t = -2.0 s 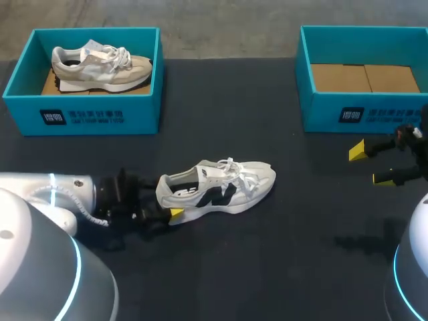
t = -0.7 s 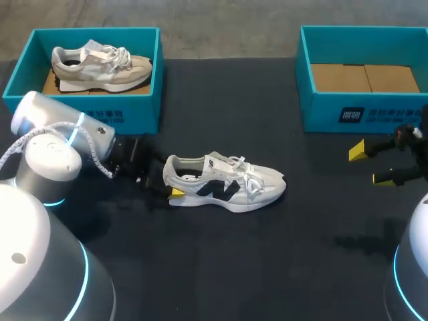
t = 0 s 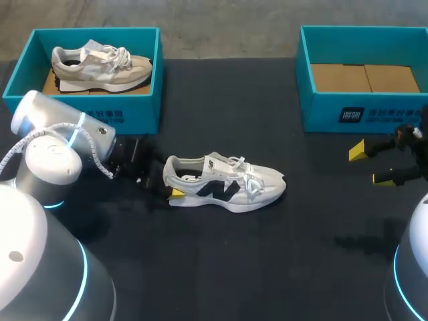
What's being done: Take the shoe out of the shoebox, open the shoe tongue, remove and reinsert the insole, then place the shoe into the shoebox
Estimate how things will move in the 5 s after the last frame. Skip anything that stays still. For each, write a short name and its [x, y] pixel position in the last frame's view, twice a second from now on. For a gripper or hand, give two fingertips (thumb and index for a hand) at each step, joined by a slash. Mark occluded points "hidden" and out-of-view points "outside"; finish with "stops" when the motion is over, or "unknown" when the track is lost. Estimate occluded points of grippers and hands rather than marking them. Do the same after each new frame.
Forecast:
robot's right gripper: [350, 158]/[372, 178] [350, 158]/[372, 178] [350, 158]/[372, 178] [319, 152]/[346, 172] [293, 155]/[325, 173] [290, 153]/[321, 171] [289, 153]/[321, 171] [282, 151]/[315, 168] [261, 142]/[298, 157] [235, 148]/[275, 161] [216, 154]/[256, 164]

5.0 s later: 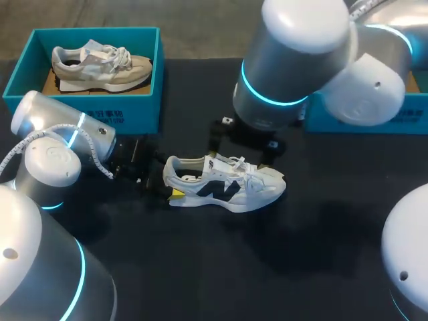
robot's right gripper: [216, 154]/[256, 164] [210, 164]/[249, 170] [206, 167]/[244, 171] [206, 164]/[244, 166] [199, 164]/[236, 163] [200, 167]/[236, 163] [199, 162]/[234, 158] [202, 168]/[236, 164] [201, 173]/[234, 168] [218, 172]/[235, 169] [227, 169]/[229, 169]

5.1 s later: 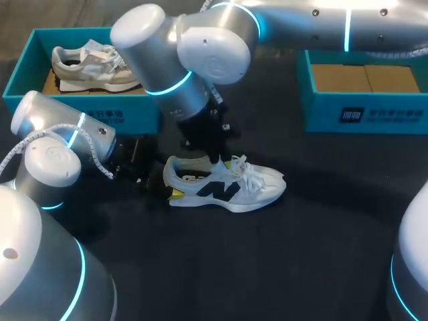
robot's right gripper: [227, 168]/[228, 168] [237, 165]/[238, 165] [256, 167]/[258, 167] [262, 175]/[274, 177] [265, 180]/[281, 183] [247, 165]/[283, 170] [236, 156]/[273, 159] [228, 157]/[265, 151] [223, 154]/[260, 147] [209, 143]/[239, 121] [205, 163]/[221, 131]

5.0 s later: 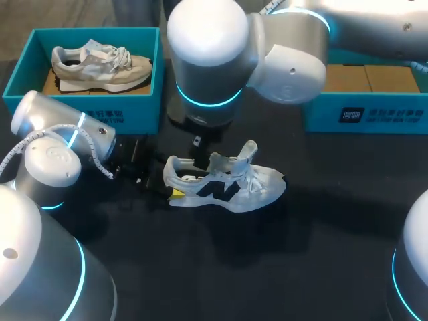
robot's right gripper: [205, 163]/[221, 131] [206, 166]/[218, 132] [203, 166]/[208, 146] [204, 156]/[204, 156] [206, 160]/[206, 160] [209, 167]/[209, 167] [210, 172]/[210, 172] [208, 173]/[208, 173] [210, 179]/[211, 171] [209, 181]/[210, 171] [210, 183]/[210, 177]

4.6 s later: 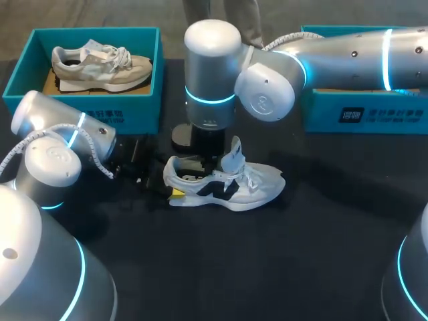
black insole: [225, 185] [225, 185] [225, 185] [225, 183] [224, 178] [223, 173] [217, 168] stops
human hand: outside outside outside outside outside outside [97, 15]/[91, 19] [95, 18]/[89, 22] [81, 22]/[75, 26] [60, 23]/[53, 28] [46, 25]/[39, 29]
robot's right gripper: [209, 183]/[209, 172] [210, 182]/[211, 179] [213, 183]/[213, 183] [214, 177]/[214, 177] [219, 166]/[219, 166] [213, 156]/[213, 156] [206, 149]/[206, 149] [203, 152]/[204, 143] [205, 149]/[207, 138] [203, 149]/[204, 146] [202, 147]/[202, 147]

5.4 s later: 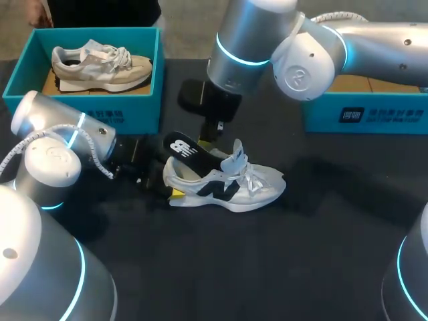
black insole: [214, 170] [214, 170] [214, 170] [214, 170] [214, 170] [214, 170] [214, 170] [214, 170] [210, 167] [205, 158] [199, 139]
robot's right gripper: [202, 144]/[202, 144] [211, 132]/[211, 132] [220, 123]/[220, 123] [216, 134]/[218, 121] [209, 143]/[211, 129] [206, 149]/[208, 138] [200, 152]/[201, 142] [195, 158]/[196, 150] [192, 152]/[192, 151] [192, 142]/[192, 141] [187, 121]/[187, 121]

